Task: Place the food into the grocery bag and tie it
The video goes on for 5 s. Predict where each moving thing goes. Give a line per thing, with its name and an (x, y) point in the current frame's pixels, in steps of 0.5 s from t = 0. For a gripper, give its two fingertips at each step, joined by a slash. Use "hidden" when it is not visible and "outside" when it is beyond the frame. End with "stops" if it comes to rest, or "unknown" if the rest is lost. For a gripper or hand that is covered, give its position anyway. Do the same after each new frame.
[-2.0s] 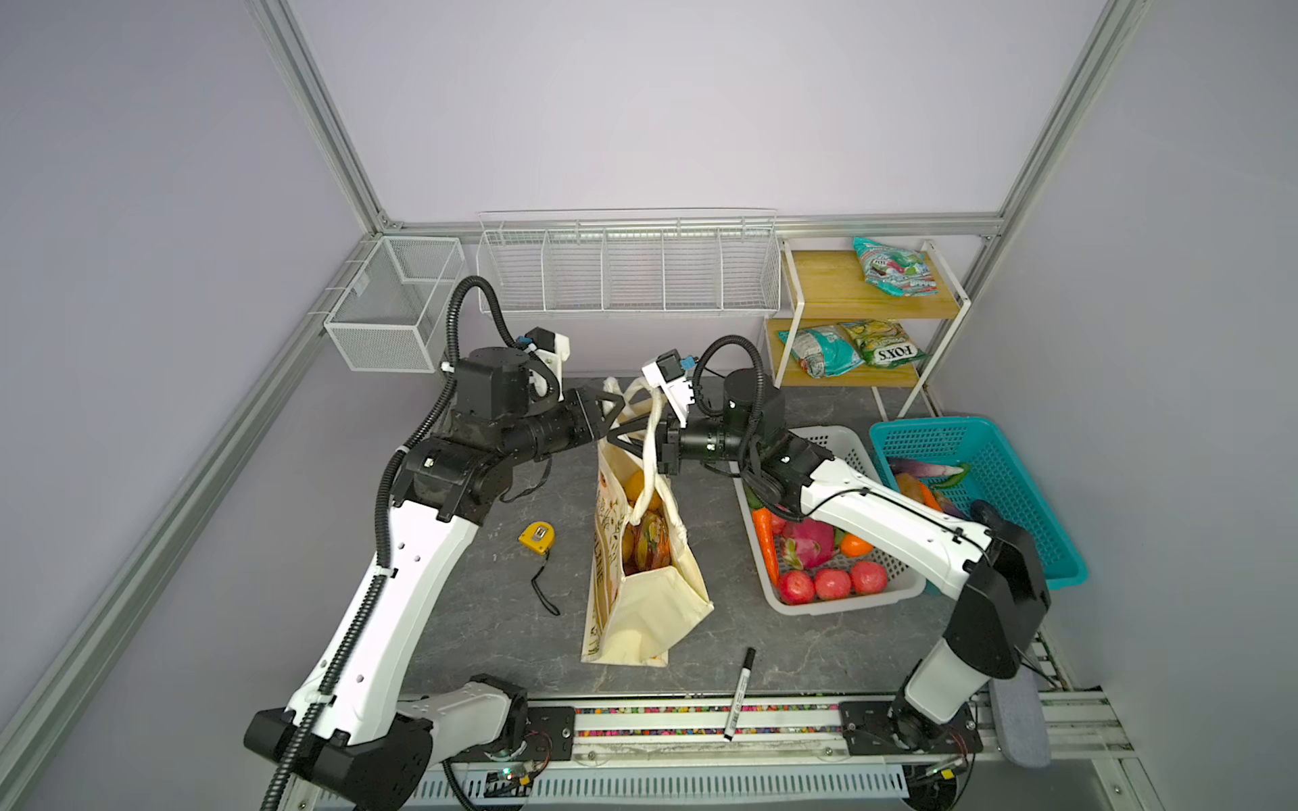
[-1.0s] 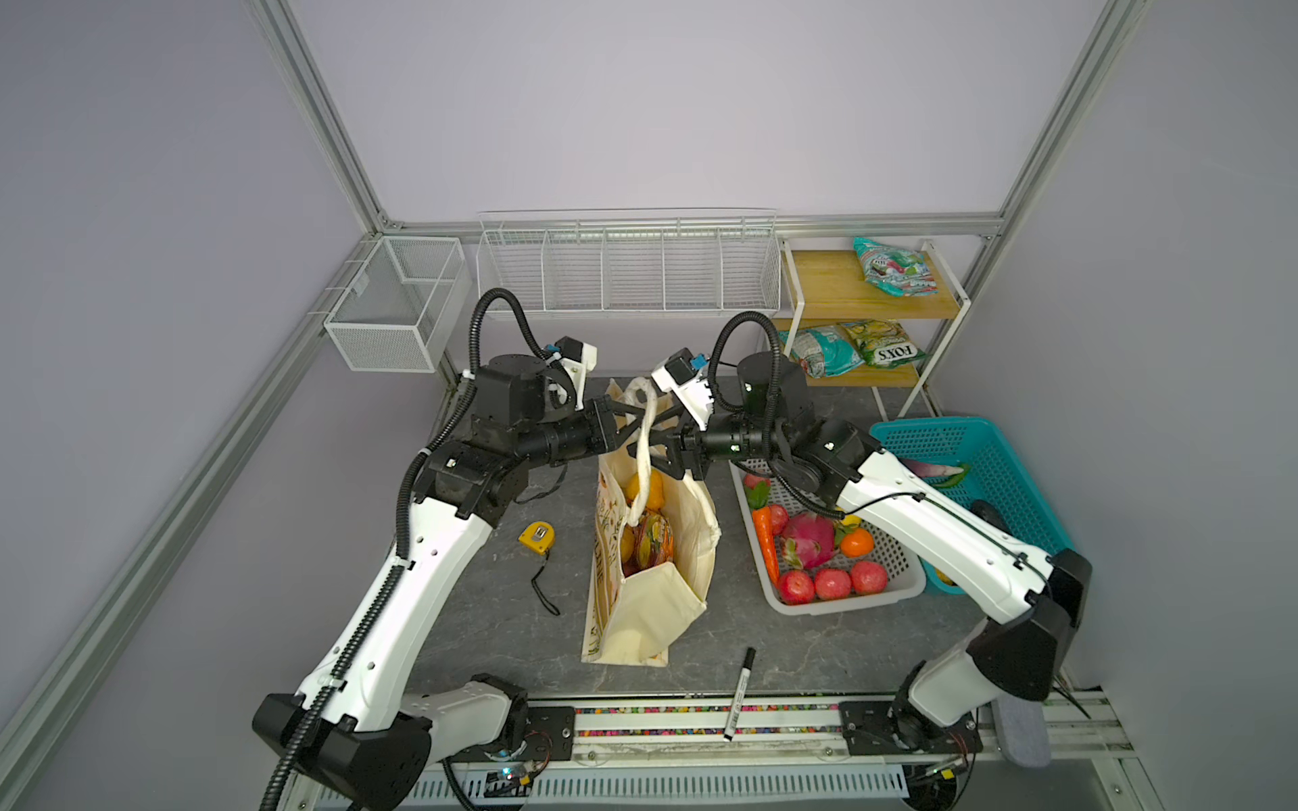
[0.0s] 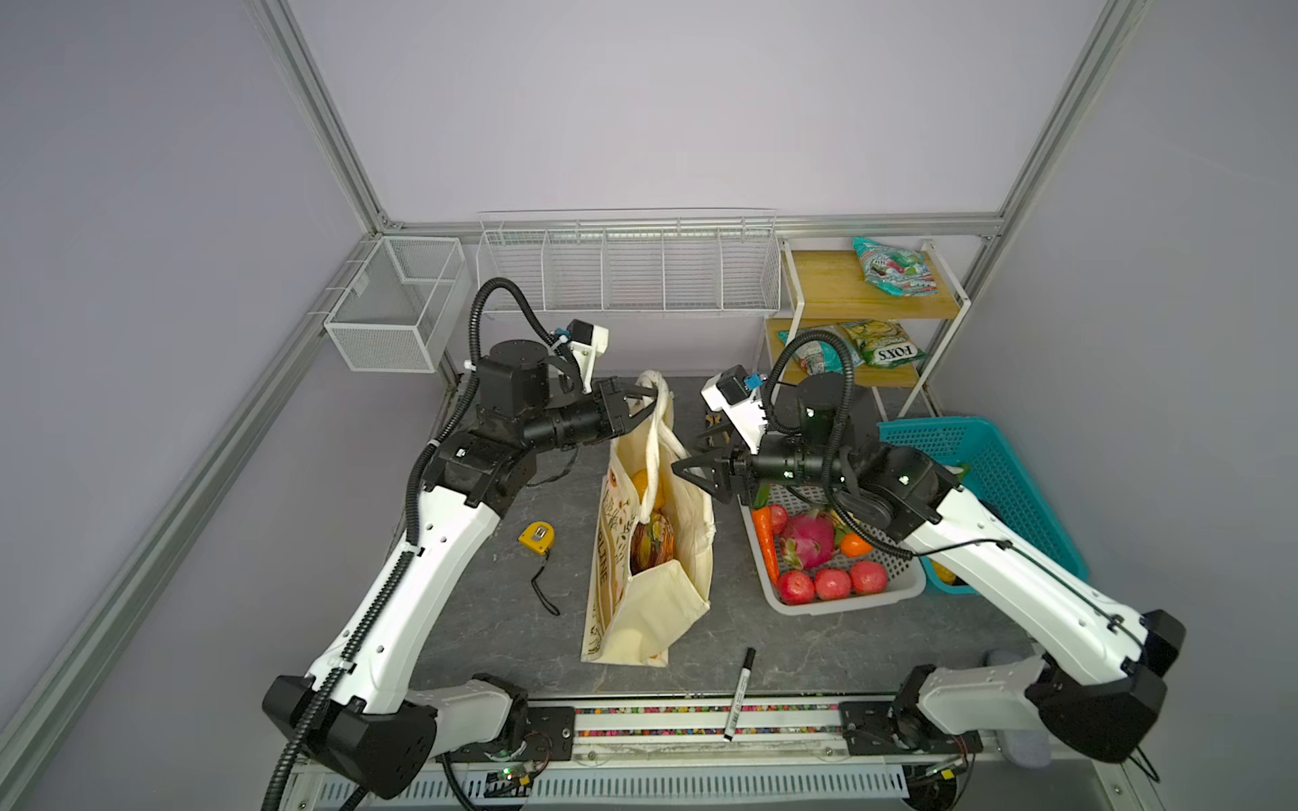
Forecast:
left gripper: (657, 391)/(655, 403) (667, 388)/(665, 399) (664, 404)/(662, 413) (662, 421)/(660, 429) (670, 424)/(668, 433) (681, 426)/(679, 435) (683, 423)/(681, 431) (677, 409)/(676, 420) (669, 403)/(669, 415) (655, 412)/(654, 423) (644, 419)/(642, 429)
right gripper: (673, 462)/(675, 472) (688, 441)/(687, 455) (683, 438)/(684, 455) (681, 461)/(685, 480) (679, 477)/(682, 498) (667, 482)/(670, 507) (668, 477)/(671, 506) (671, 459)/(673, 485) (663, 448)/(663, 471) (646, 462)/(647, 487) (634, 471)/(634, 497)

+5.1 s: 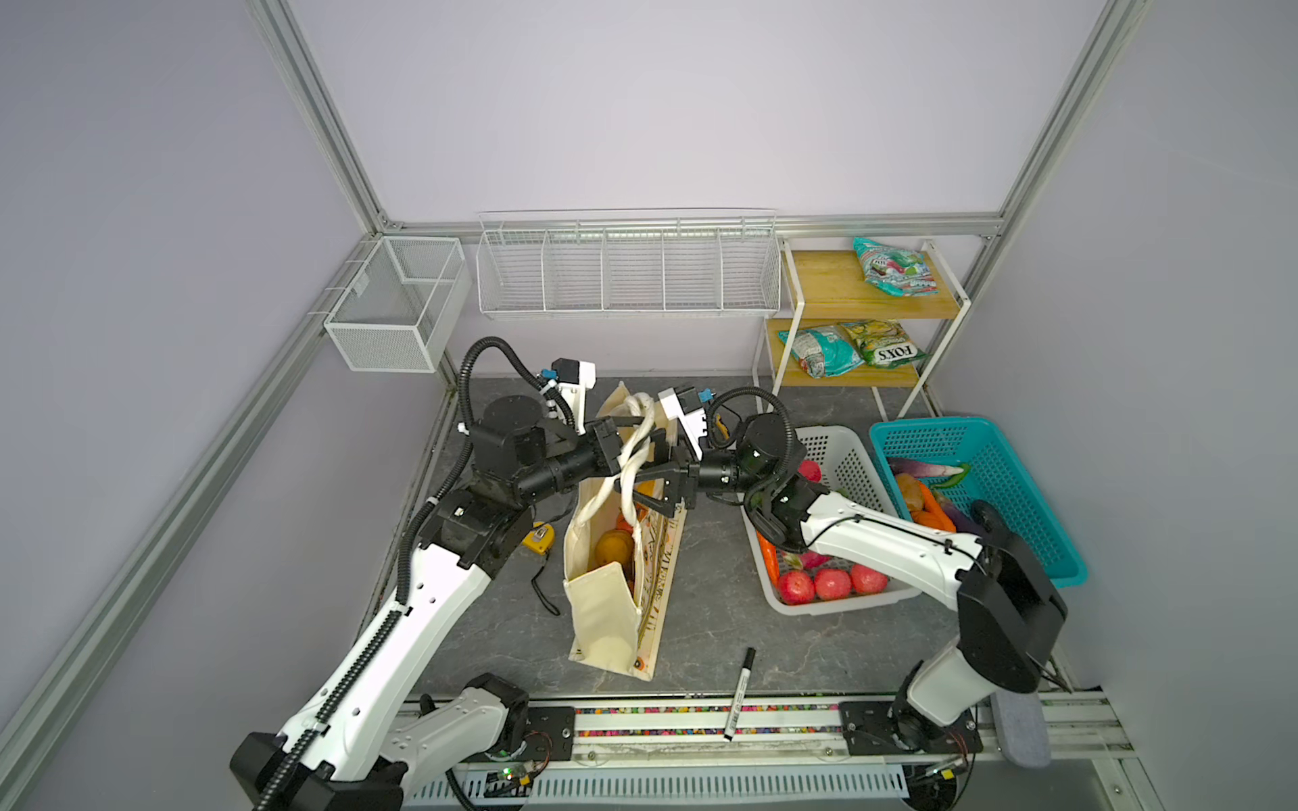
cream floral grocery bag: (623, 541) (618, 541) (617, 541) (622, 541) (626, 540) (631, 535) (636, 528) (644, 527) (658, 528) stops
left gripper: (643, 420)/(641, 430) (640, 421)/(638, 431) (639, 424)/(637, 435) (637, 429)/(635, 438) (627, 427)/(625, 436) (608, 431)/(608, 439) (574, 445)/(574, 453) (580, 445)/(580, 453) (617, 428)/(616, 436) (652, 425)/(650, 433) (672, 431)/(670, 440)
right gripper: (633, 470)/(633, 497) (620, 472)/(622, 498) (608, 476)/(611, 497) (625, 480)/(629, 495) (650, 481)/(653, 495) (693, 479)/(696, 495) (732, 468)/(735, 483) (700, 478)/(702, 487) (686, 476)/(688, 492) (684, 474)/(685, 501) (688, 459)/(687, 501)

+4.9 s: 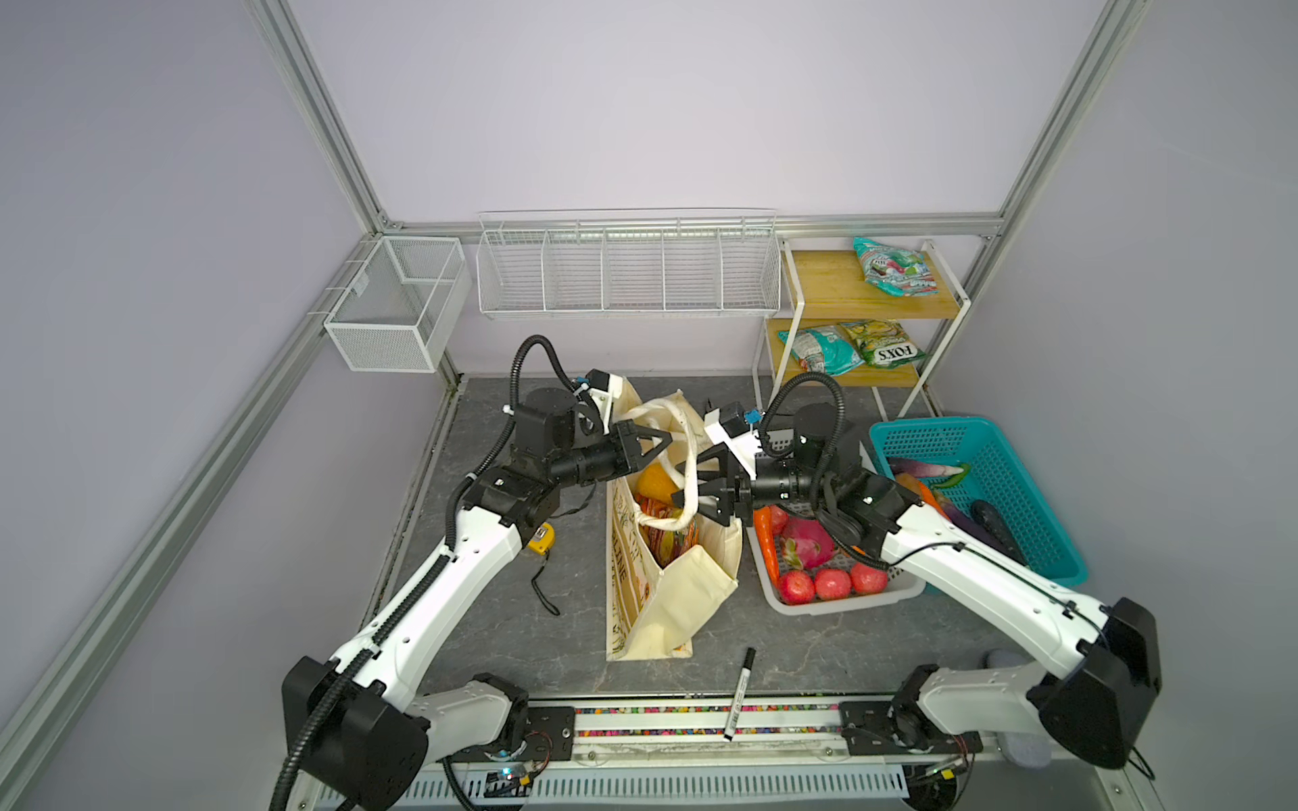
left gripper: (671, 434)/(669, 442) (679, 414)/(677, 426) (692, 404)/(691, 414) (696, 398)/(696, 408) (700, 395)/(700, 405) (711, 398)/(711, 408) (719, 403)/(719, 413) (724, 404)/(724, 415) (702, 393)/(702, 405) (680, 393)/(680, 405) (674, 388)/(674, 402)
right gripper: (685, 460)/(685, 503) (702, 450)/(696, 489) (740, 438)/(726, 472) (727, 439)/(723, 468) (715, 433)/(715, 460) (700, 436)/(703, 463) (696, 443)/(700, 469) (703, 447)/(706, 472) (719, 437)/(718, 463) (700, 432)/(704, 460) (683, 428)/(688, 452)

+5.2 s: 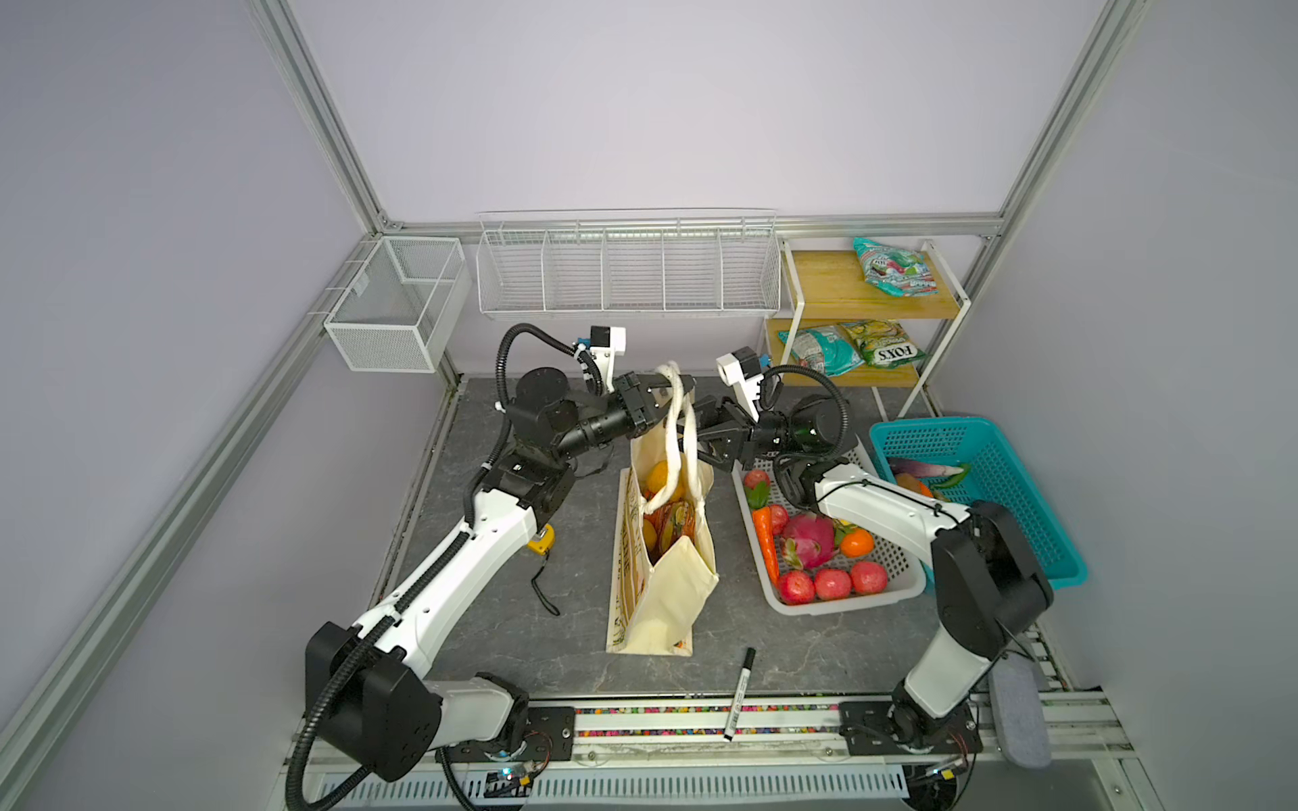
cream floral grocery bag: (661, 525) (655, 521) (645, 529) (630, 544) (624, 550) (623, 552) (625, 554) (629, 553) (649, 540) (657, 525) (650, 510)
left gripper: (673, 385)/(673, 399) (671, 381)/(671, 395) (662, 384)/(662, 398) (648, 402)/(648, 416) (639, 409)/(639, 422) (637, 411)/(637, 423) (637, 415)/(637, 427) (637, 421)/(636, 433) (630, 431)/(628, 441) (600, 444)/(599, 452) (593, 433)/(593, 442)
right gripper: (679, 426)/(684, 446) (661, 422)/(667, 442) (654, 426)/(662, 449) (650, 449)/(656, 475) (647, 452)/(651, 476) (638, 451)/(640, 475) (623, 457)/(624, 478) (628, 468)/(630, 484) (679, 466)/(682, 478) (714, 458)/(716, 467) (728, 440)/(728, 450)

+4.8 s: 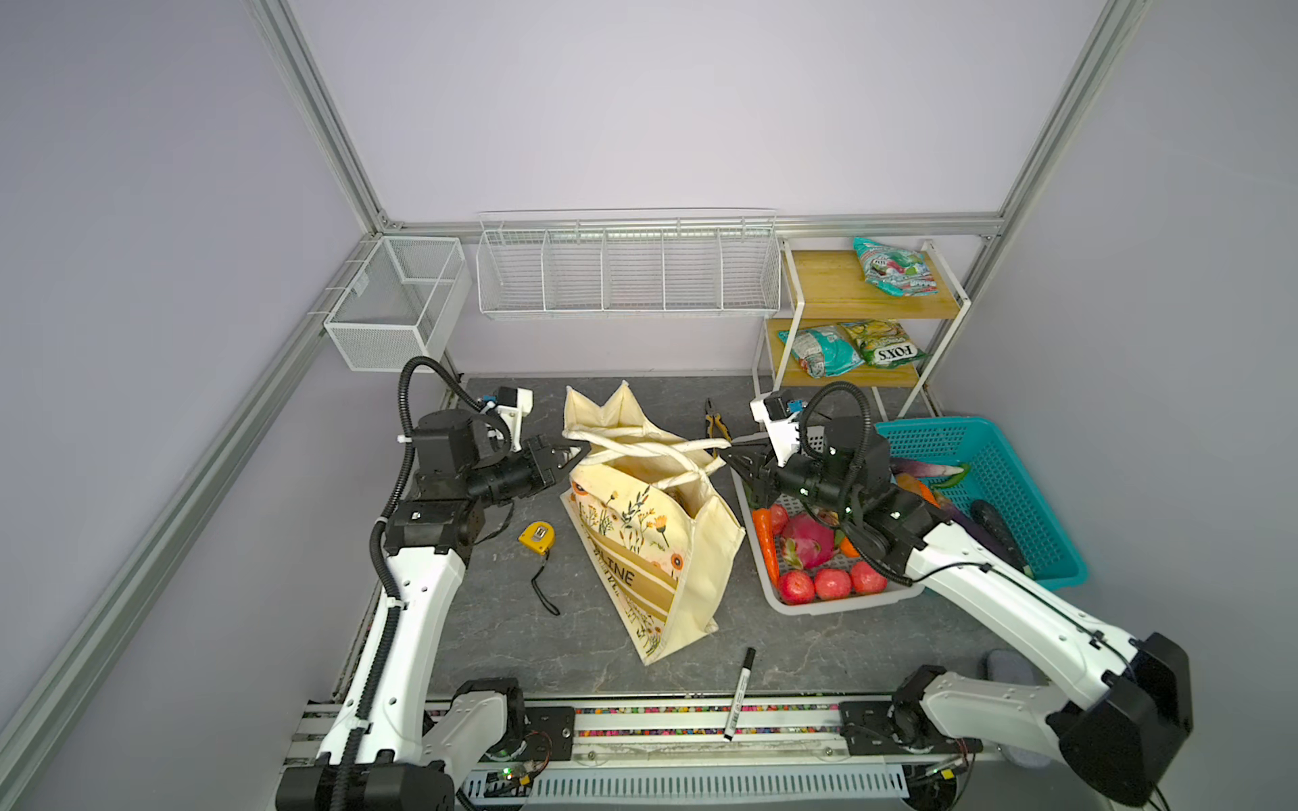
cream floral grocery bag: (649, 517) (651, 499) (653, 487) (660, 500) (665, 511) stops
left gripper: (588, 444)/(588, 452) (600, 418)/(600, 426) (598, 418)/(598, 426) (577, 427)/(576, 435) (559, 434)/(557, 442) (555, 436)/(552, 444) (567, 426)/(565, 434) stops
right gripper: (722, 446)/(722, 456) (736, 430)/(736, 440) (738, 420)/(738, 430) (759, 433)/(759, 443) (775, 444)/(775, 454) (772, 451)/(772, 461) (780, 452)/(780, 462) (771, 460)/(773, 470) (752, 450)/(754, 460) (742, 444)/(745, 454) (753, 451)/(755, 461)

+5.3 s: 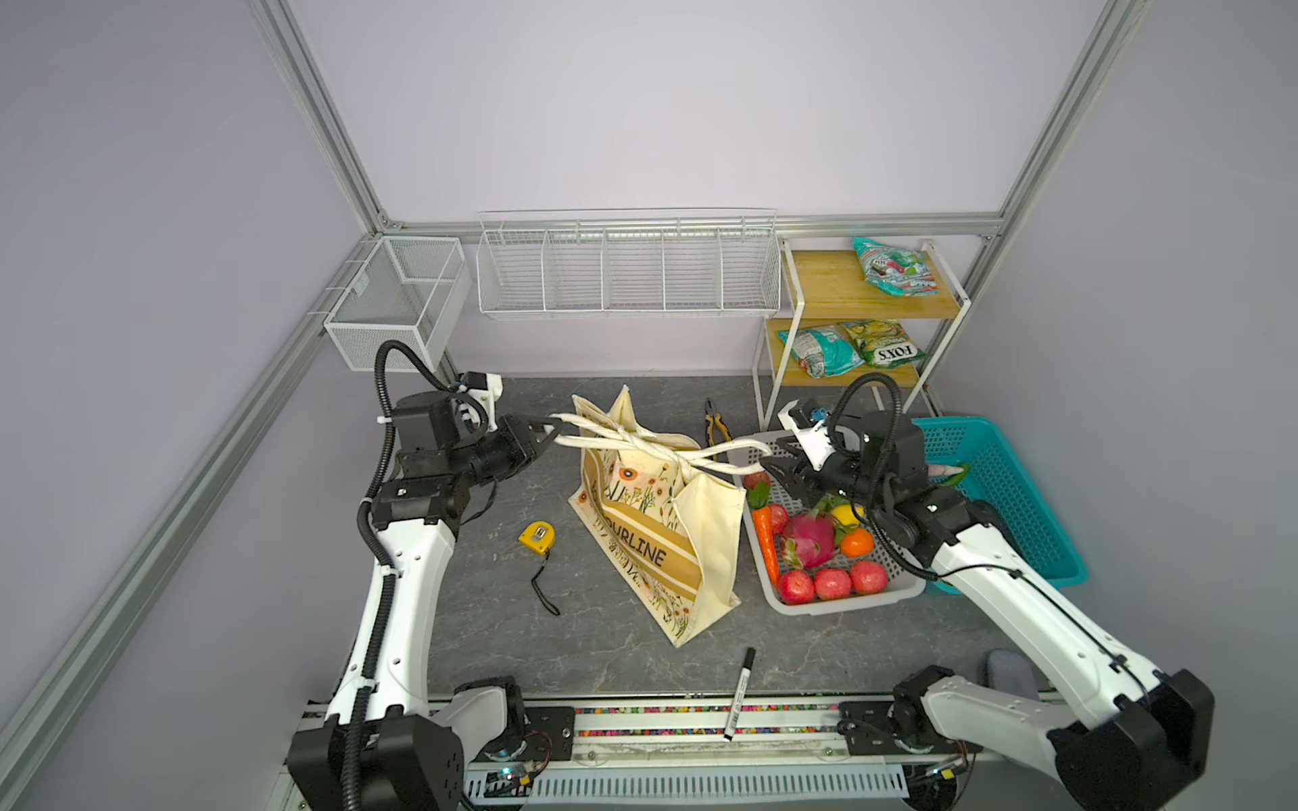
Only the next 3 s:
left gripper: (562, 420)/(560, 428) (539, 418)/(550, 442) (498, 472)/(519, 494) (484, 497)/(511, 520) (506, 481)/(529, 511) (522, 468)/(540, 502) (523, 468)/(542, 503)
right gripper: (760, 456)/(763, 466) (775, 464)/(781, 476) (828, 480)/(846, 484) (854, 483)/(878, 484) (852, 474)/(876, 476) stops

